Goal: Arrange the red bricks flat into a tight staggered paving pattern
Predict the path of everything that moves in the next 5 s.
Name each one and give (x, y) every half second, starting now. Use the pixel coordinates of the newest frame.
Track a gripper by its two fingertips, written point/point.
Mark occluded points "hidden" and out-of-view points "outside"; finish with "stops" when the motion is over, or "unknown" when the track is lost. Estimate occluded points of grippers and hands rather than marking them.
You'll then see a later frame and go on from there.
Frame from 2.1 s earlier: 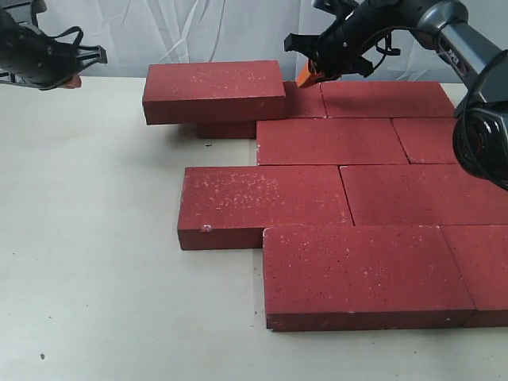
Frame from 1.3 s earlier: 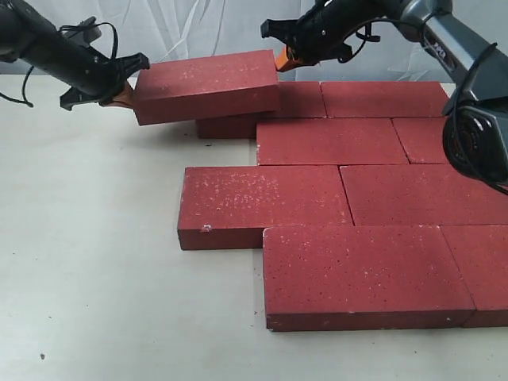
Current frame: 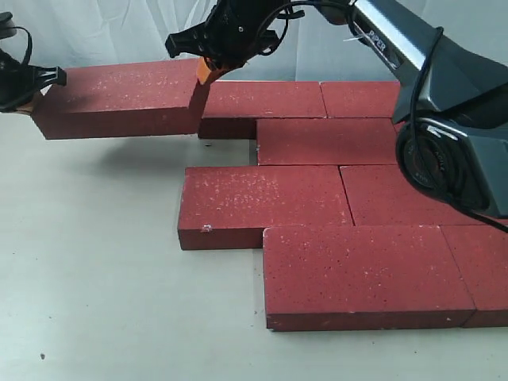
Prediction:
red brick: (123, 98) (107, 134) (114, 145) (116, 146) (118, 148) (135, 150) (152, 152) (173, 151) (182, 151) stops
robot's left gripper: (56, 113)/(57, 113) (42, 127)/(43, 127) (49, 156)/(50, 156) (47, 151)/(47, 151) (51, 160)/(51, 160) (58, 165)/(58, 165) (80, 171)/(81, 171) (108, 169)/(108, 169) (118, 166)/(119, 166) (105, 169)/(105, 169) (119, 170)/(119, 170)
robot's right gripper: (195, 83)/(195, 83) (182, 136)/(182, 136) (184, 130)/(184, 130) (192, 137)/(192, 137) (199, 120)/(199, 120) (199, 115)/(199, 115) (200, 116)/(200, 116) (200, 116)/(200, 116) (202, 115)/(202, 115) (236, 119)/(236, 119) (238, 123)/(238, 123)

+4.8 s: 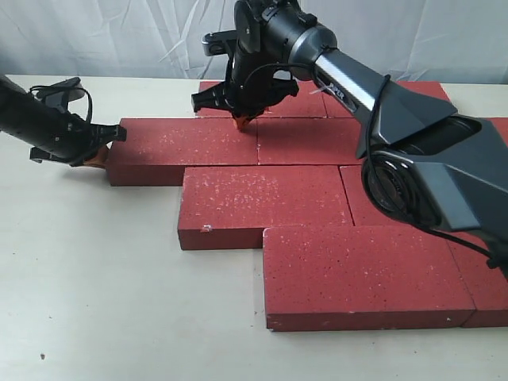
robot's left gripper: (120, 169)/(120, 169) (110, 170)/(110, 170) (74, 151)/(75, 151) (86, 119)/(87, 119) (95, 135)/(95, 135) (51, 138)/(52, 138) (24, 146)/(24, 146) outside stops
robot's right gripper: (238, 125)/(238, 125) (227, 111)/(227, 111) (190, 98)/(190, 98) (179, 73)/(179, 73) (296, 123)/(296, 123) (475, 140)/(475, 140) outside outside outside outside outside

